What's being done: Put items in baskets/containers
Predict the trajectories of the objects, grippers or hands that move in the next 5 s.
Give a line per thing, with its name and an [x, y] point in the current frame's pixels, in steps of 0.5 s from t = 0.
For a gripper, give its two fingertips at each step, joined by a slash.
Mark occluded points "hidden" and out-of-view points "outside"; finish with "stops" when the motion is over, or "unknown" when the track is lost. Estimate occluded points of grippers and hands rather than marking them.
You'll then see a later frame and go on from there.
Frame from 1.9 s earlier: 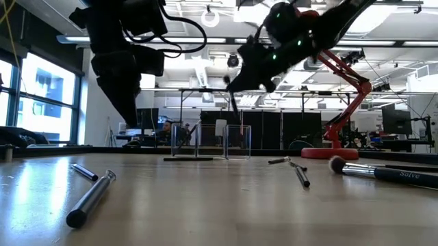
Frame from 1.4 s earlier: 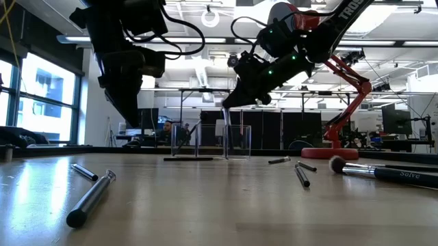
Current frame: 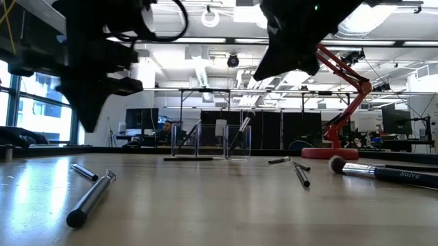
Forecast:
long thin black makeup brush: [84, 172] [84, 172] [84, 172] [84, 172] [84, 172] [84, 172] [101, 170] [123, 167] [144, 163] [164, 153] [179, 147]
angled makeup brush with silver ferrule: [92, 198] [92, 198] [92, 198] [92, 198] [92, 198] [92, 198] [130, 200] [177, 201] [214, 203] [209, 203] [207, 204]
robot's left gripper: [87, 129]/[87, 129] [68, 126]/[67, 126] [89, 124]/[70, 122] [74, 165]/[53, 166] [76, 172]/[55, 173] [83, 171]/[64, 173] [82, 172]/[63, 173] [84, 172]/[83, 172] [103, 167]/[103, 167] [120, 160]/[120, 160] [118, 156]/[118, 156]
robot's right gripper: [254, 79]/[254, 79] [199, 76]/[199, 76] [179, 87]/[179, 87] [173, 86]/[173, 87] [172, 85]/[172, 86] [172, 85]/[172, 85] [172, 84]/[172, 85] [176, 87]/[178, 87] [186, 130]/[194, 129] [185, 149]/[191, 143] [196, 154]/[197, 147]

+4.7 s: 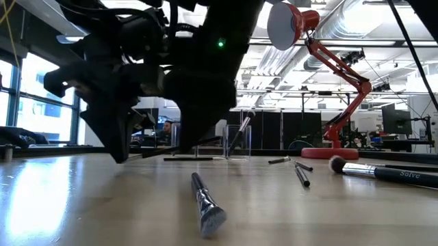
long thin black makeup brush: [172, 149] [184, 146] [195, 143] [214, 142] [262, 140] [283, 151] [277, 162] [272, 161] [272, 161] [263, 160] [253, 159]
small black makeup brush: [303, 166] [303, 166] [303, 166] [303, 166] [303, 166] [311, 166] [322, 167] [315, 167] [321, 167] stops
robot's left gripper: [121, 158]/[121, 158] [115, 155]/[115, 155] [121, 150]/[115, 147] [172, 122]/[164, 113] [176, 110]/[176, 101] [191, 93]/[196, 84] [192, 91]/[199, 82] [192, 92]/[199, 83] [192, 92]/[199, 83] [192, 91]/[199, 82] [171, 111]/[178, 105]
robot's right gripper: [186, 149]/[190, 142] [197, 155]/[198, 151] [199, 155]/[199, 155] [261, 144]/[261, 144] [285, 126]/[285, 126] [299, 114]/[299, 114] [300, 120]/[299, 120] [279, 144]/[274, 142] [279, 163]/[272, 160] [276, 164]/[276, 164] [250, 157]/[250, 157]

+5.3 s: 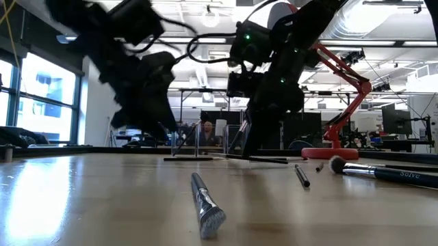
long thin black makeup brush: [248, 158] [244, 161] [241, 163] [242, 163] [242, 164] [227, 163] [227, 164] [229, 164] [237, 165] [237, 164] [237, 161]
robot's left gripper: [168, 139]/[177, 129] [173, 137]/[184, 122] [172, 137]/[183, 124] [196, 125]/[197, 124] [206, 158]/[206, 158] [205, 160]/[205, 160] [203, 153]/[203, 153] [200, 160]/[200, 160] [202, 169]/[202, 169] [204, 157]/[204, 157] [202, 164]/[202, 164]
robot's right gripper: [244, 154]/[244, 154] [235, 148]/[235, 148] [256, 160]/[256, 159] [255, 151]/[255, 151] [257, 136]/[257, 136] [257, 136]/[257, 136] [256, 135]/[256, 135] [252, 133]/[251, 134] [254, 135]/[253, 135] [260, 138]/[256, 137] [260, 138]/[257, 138]

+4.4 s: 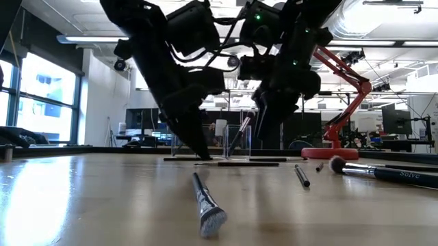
long thin black makeup brush: [237, 165] [237, 161] [240, 161] [242, 161] [242, 162] [243, 162] [244, 162] [239, 147] [232, 88] [187, 25] hidden
robot's left gripper: [206, 158]/[206, 158] [201, 162]/[201, 162] [204, 165]/[204, 165] [206, 164]/[206, 164] [206, 164]/[206, 164] [207, 164]/[207, 164] [204, 163]/[205, 163] [158, 129]/[156, 130] [141, 93]/[140, 87] [153, 12]/outside [159, 7]/outside
robot's right gripper: [260, 137]/[257, 137] [260, 138]/[257, 138] [261, 136]/[256, 137] [266, 159]/[259, 158] [275, 165]/[273, 164] [278, 166]/[277, 165] [278, 166]/[278, 166] [267, 153]/[267, 153] [227, 103]/[227, 104] [189, 13]/[190, 14] outside

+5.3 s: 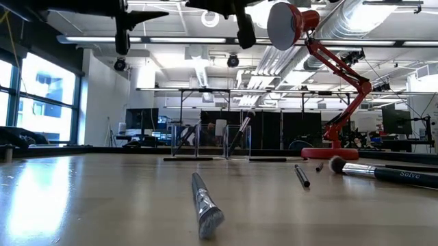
long thin black makeup brush: hidden [183, 5] [183, 12] [182, 18] [182, 24] [183, 27] [183, 30] [184, 30] [185, 29] [181, 19] [181, 14]
robot's left gripper: [170, 11]/outside [180, 17]/[180, 3] [178, 30]/outside [181, 37]/[187, 8] [188, 37]/[192, 7] [189, 30]/[192, 10] [194, 40]/[197, 21] [194, 36]/[196, 23] [196, 29]/[196, 27] [197, 22]/[197, 21] [198, 9]/[197, 8]
robot's right gripper: outside/[188, 0] [187, 12]/[187, 13] [188, 22]/[189, 23] [185, 25]/[186, 27] [188, 34]/[188, 36] [188, 36]/[189, 37] [188, 37]/[189, 38] [188, 37]/[189, 39] [188, 37]/[189, 39] [201, 16]/[206, 29] outside/[196, 10]

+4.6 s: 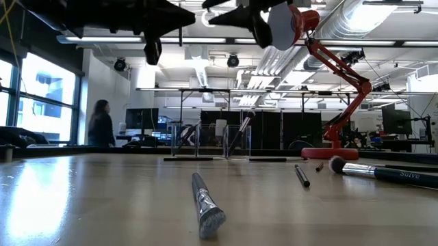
long thin black makeup brush: [181, 16] [181, 14] [185, 17] [192, 17] [199, 18] [200, 26] [207, 41] [214, 79] [210, 114] [210, 137] [210, 136]
robot's left gripper: [196, 18]/[196, 16] [199, 10]/[199, 9] [202, 11]/[202, 10] [215, 12]/[215, 11] [215, 12]/[215, 11] [215, 17]/[214, 5] [206, 44]/[208, 34] [177, 61]/[180, 53] [162, 73]/[166, 65] stops
robot's right gripper: [204, 5]/[209, 20] outside/[194, 13] outside/[195, 13] outside/[193, 12] [190, 4]/[190, 6] [190, 6]/[191, 8] [197, 16]/[198, 18] [206, 66]/[206, 67] [201, 102]/[201, 102] [199, 96]/[205, 100] [210, 71]/[213, 74]

